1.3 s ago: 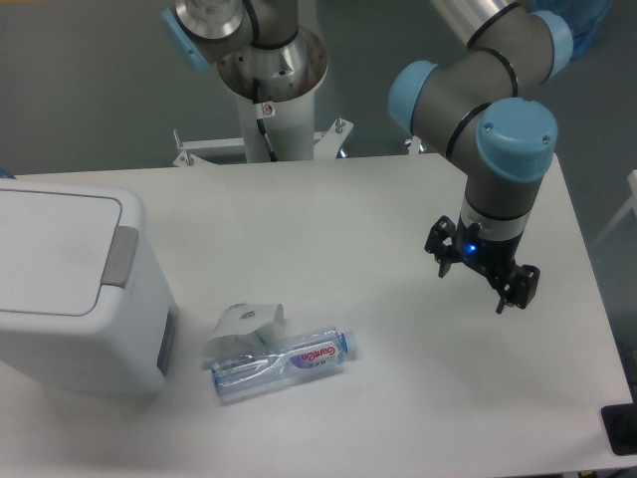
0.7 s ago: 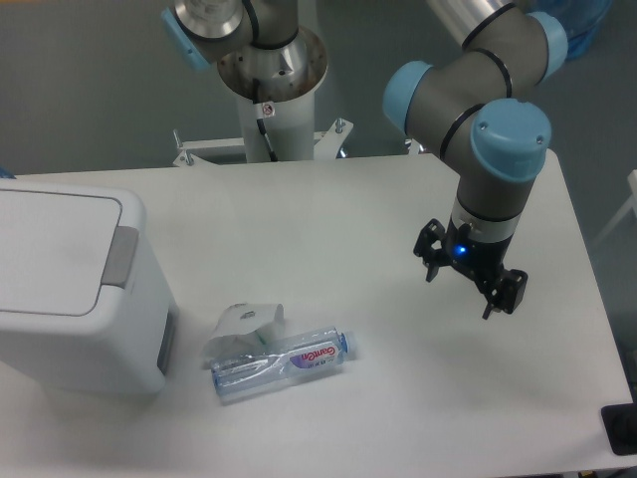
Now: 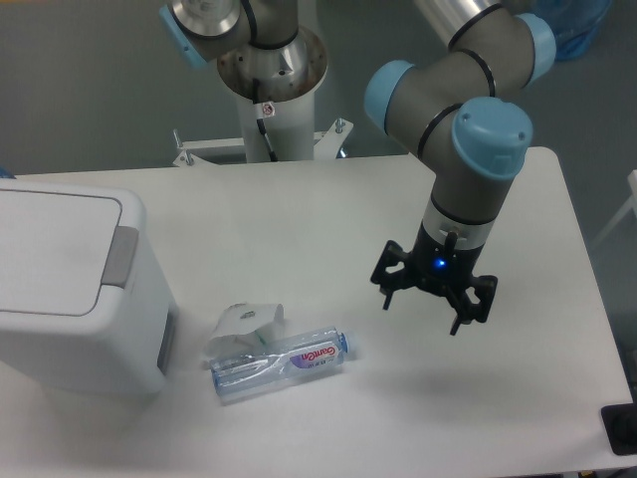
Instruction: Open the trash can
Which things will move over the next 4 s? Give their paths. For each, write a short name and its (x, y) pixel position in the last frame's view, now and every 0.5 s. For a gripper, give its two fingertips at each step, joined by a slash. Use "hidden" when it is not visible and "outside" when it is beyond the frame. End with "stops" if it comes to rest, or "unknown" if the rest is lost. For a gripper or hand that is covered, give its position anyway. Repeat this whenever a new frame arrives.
gripper: (455, 329)/(393, 306) (384, 331)/(316, 310) (292, 295)/(219, 269) (222, 289)/(149, 262) (208, 292)/(135, 265) (201, 295)/(130, 268) (200, 299)/(129, 272) (203, 298)/(131, 272) (299, 331)/(229, 312)

